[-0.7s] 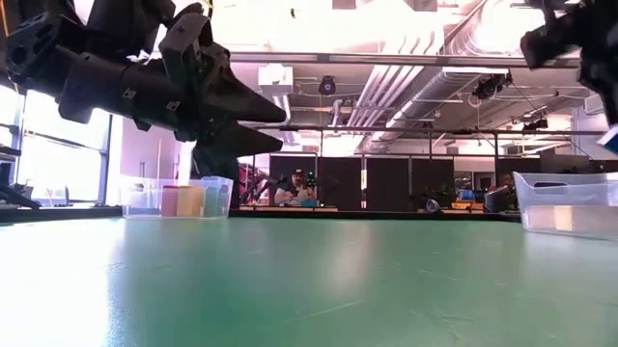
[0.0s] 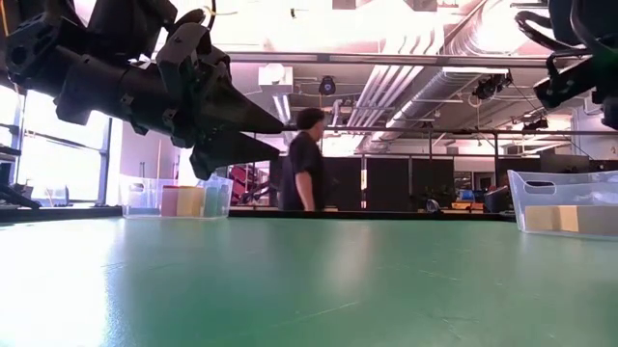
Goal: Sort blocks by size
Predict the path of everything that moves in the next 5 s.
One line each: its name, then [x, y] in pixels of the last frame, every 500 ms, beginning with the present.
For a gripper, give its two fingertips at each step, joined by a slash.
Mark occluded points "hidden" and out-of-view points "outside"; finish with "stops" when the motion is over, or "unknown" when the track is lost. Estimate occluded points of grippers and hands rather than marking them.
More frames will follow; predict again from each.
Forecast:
robot's left gripper: [279, 154]/[282, 131] [279, 155]/[283, 133] [277, 157]/[281, 135] [277, 158]/[281, 137] [277, 158]/[281, 137] [278, 154]/[282, 134] [287, 126]/[290, 103] [234, 110]/[234, 91] [203, 87]/[195, 70] [179, 96]/[168, 80] [162, 85]/[147, 71]
robot's right gripper: outside [495, 137]/[500, 137] [476, 190]/[484, 184] [506, 183]/[513, 170] [499, 157]/[506, 144] [530, 98]/[527, 110] [535, 46]/[514, 69] [522, 57]/[498, 82] [506, 65]/[487, 89] stops

